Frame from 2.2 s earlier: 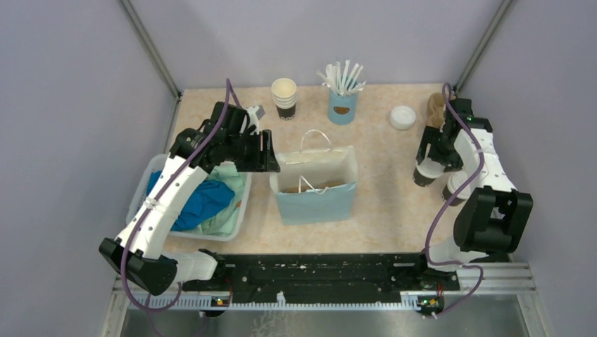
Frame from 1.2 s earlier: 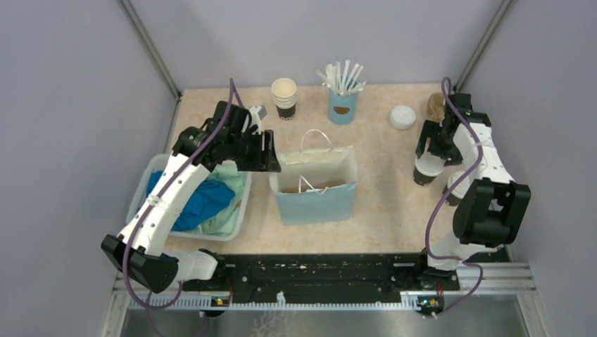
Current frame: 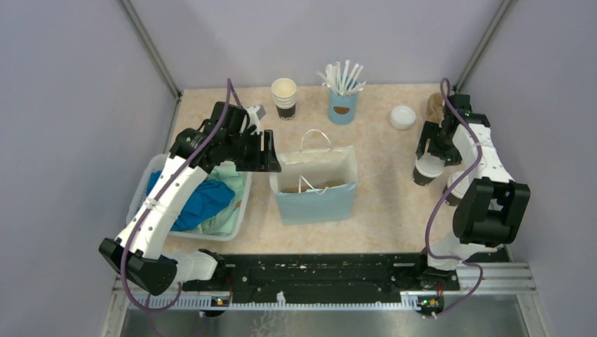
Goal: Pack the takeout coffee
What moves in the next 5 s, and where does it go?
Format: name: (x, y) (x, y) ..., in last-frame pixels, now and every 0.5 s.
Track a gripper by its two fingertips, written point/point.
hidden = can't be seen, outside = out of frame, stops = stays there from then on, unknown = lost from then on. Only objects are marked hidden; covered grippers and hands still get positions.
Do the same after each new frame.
light blue paper bag: (314, 184) (314, 184) (314, 182) (313, 170) (313, 159) (309, 167) (307, 174) (312, 172) stops
black coffee cup with white lid: (428, 170) (423, 156) (376, 127) (364, 134) (362, 136) hidden hidden hidden hidden hidden hidden
brown cardboard cup carrier: (314, 193) (314, 193) (315, 190) (318, 176) (322, 160) hidden hidden hidden (319, 165) stops
robot's left gripper: (263, 169)/(280, 169) (264, 171)/(280, 170) (274, 164)/(276, 164) (286, 130)/(286, 130) (287, 131)/(287, 131) (278, 141)/(278, 141) (276, 147)/(276, 147) (277, 149)/(277, 149) (277, 157)/(277, 157) stops
robot's right gripper: (421, 158)/(444, 164) (417, 147)/(440, 153) (372, 129)/(391, 121) (380, 132)/(400, 126) (366, 143)/(382, 134) (309, 183)/(322, 164) (301, 180)/(316, 156) (311, 193)/(315, 168) (320, 186)/(323, 163) (317, 183)/(319, 160) (318, 184)/(317, 162)

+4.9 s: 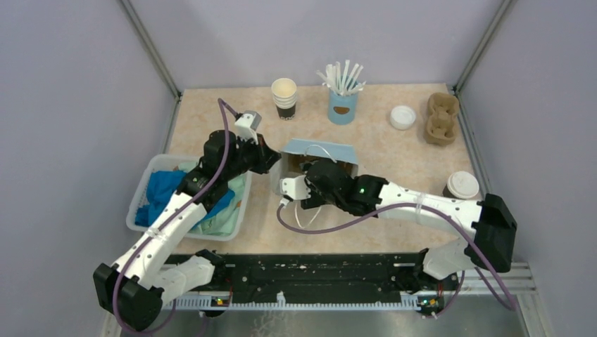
brown cardboard cup carrier: (319, 164) (319, 164) (316, 164) (315, 163) (314, 162) (313, 161) (311, 160) (311, 164) (314, 187) stops
robot's right gripper: (319, 185)/(319, 163) (326, 179)/(326, 157) (333, 177)/(334, 155) (329, 176)/(330, 155) (332, 174)/(333, 153) (327, 168)/(330, 147) (319, 166)/(322, 146) (319, 172)/(323, 151) (325, 192)/(329, 171) stops

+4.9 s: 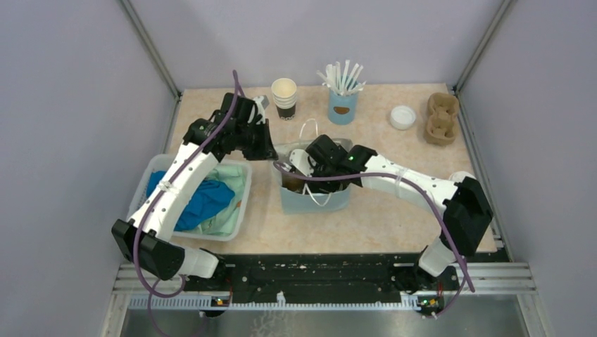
light blue paper bag: (313, 177) (310, 184) (310, 189) (310, 189) (317, 193) (326, 192) (328, 190) (325, 187) (323, 190) (319, 192) (318, 192)
black coffee cup with white lid: hidden hidden (326, 198) (326, 198) (331, 197) (336, 191) (337, 190) (334, 186) hidden (308, 190) (308, 190)
brown cardboard cup carrier: (313, 188) (311, 191) (312, 195) (312, 195) hidden (328, 199) (328, 199) (327, 196) hidden (319, 199) (319, 199)
robot's left gripper: (277, 157)/(277, 157) (278, 157)/(278, 157) (277, 155)/(286, 154) (271, 171)/(287, 167) (278, 194)/(291, 186) (295, 208)/(310, 204) (284, 157)/(309, 161) (303, 153)/(308, 153) (316, 171)/(317, 171) (279, 164)/(301, 162) (273, 137)/(298, 137)
robot's right gripper: (321, 194)/(327, 175) (316, 200)/(329, 174) (306, 169)/(331, 146) (357, 196)/(384, 191) (324, 176)/(349, 181) (322, 132)/(349, 138) (361, 173)/(386, 184) (340, 155)/(359, 171) (308, 129)/(329, 140) (336, 109)/(366, 109) (431, 157)/(467, 164)

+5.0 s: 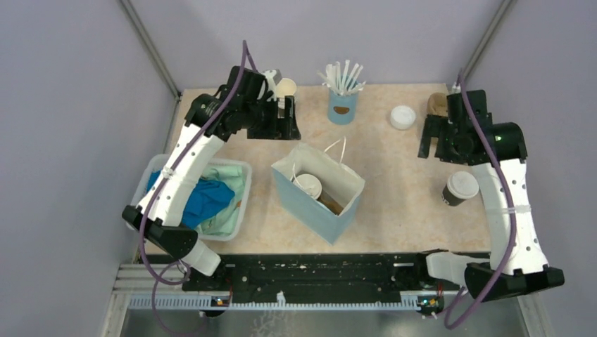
black coffee cup with white lid: (459, 188) (459, 188) (459, 188) (459, 188) (459, 188) (459, 188) (459, 188) (460, 187) (451, 180) (428, 164) (405, 148)
robot's left gripper: (273, 136)/(298, 136) (262, 141)/(286, 147) (261, 144)/(289, 156) (263, 151)/(291, 164) (262, 153)/(290, 166) (262, 153)/(290, 166) (261, 152)/(289, 165) (260, 152)/(288, 165) (258, 147)/(287, 160) (274, 147)/(297, 153) (285, 157)/(300, 162)
robot's right gripper: (427, 153)/(463, 158) (444, 169)/(475, 182) (455, 170)/(484, 186) (452, 178)/(480, 195) (449, 177)/(476, 193) (451, 178)/(476, 193) (452, 178)/(476, 193) (454, 179)/(476, 192) (446, 168)/(467, 179) (409, 153)/(430, 160) (405, 149)/(426, 154)

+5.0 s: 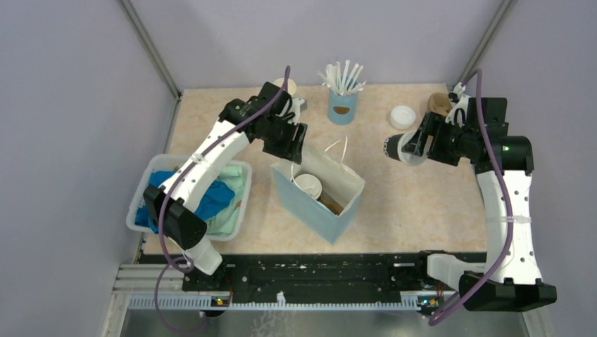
light blue paper bag: (318, 192) (316, 185) (308, 164) (304, 161) (301, 160) (303, 164) (307, 175) (310, 182) (312, 183) stops
black coffee cup with white lid: (308, 190) (306, 182) (299, 158) (295, 152) (295, 150) (297, 149) hidden hidden hidden hidden hidden
black coffee cup with white lid: (405, 148) (393, 141) (349, 118) (313, 131) (315, 160) (315, 169) hidden hidden hidden hidden hidden
brown cardboard cup carrier: (319, 199) (317, 192) (311, 172) (308, 167) (305, 166) (304, 163) hidden hidden hidden hidden hidden
robot's left gripper: (285, 157)/(300, 162) (296, 150)/(296, 150) (290, 125)/(290, 125) (283, 128)/(283, 128) (283, 124)/(283, 124) (288, 126)/(288, 126) (280, 145)/(280, 145) (281, 157)/(281, 157) (286, 164)/(286, 164) stops
robot's right gripper: (405, 149)/(426, 154) (403, 143)/(423, 148) (360, 119)/(378, 115) (322, 141)/(340, 130) (319, 170)/(340, 156) (319, 175)/(340, 160) (328, 180)/(345, 162) (312, 191)/(327, 172) (326, 203)/(337, 181) (335, 199)/(346, 178) (340, 195)/(349, 174)

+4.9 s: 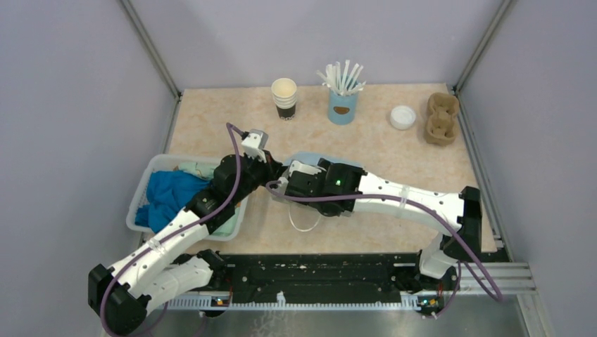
light blue paper bag: (314, 184) (317, 185) (317, 184) (319, 183) (321, 181) (322, 177) (323, 171) stops
robot's right gripper: (340, 195)/(350, 174) (340, 197)/(345, 176) (345, 191)/(350, 169) (346, 192)/(352, 171) (350, 190)/(358, 170) (348, 183)/(356, 163) (347, 177)/(355, 158) (343, 175)/(351, 157) (337, 172)/(345, 154) (333, 173)/(341, 155) (334, 183)/(341, 164)

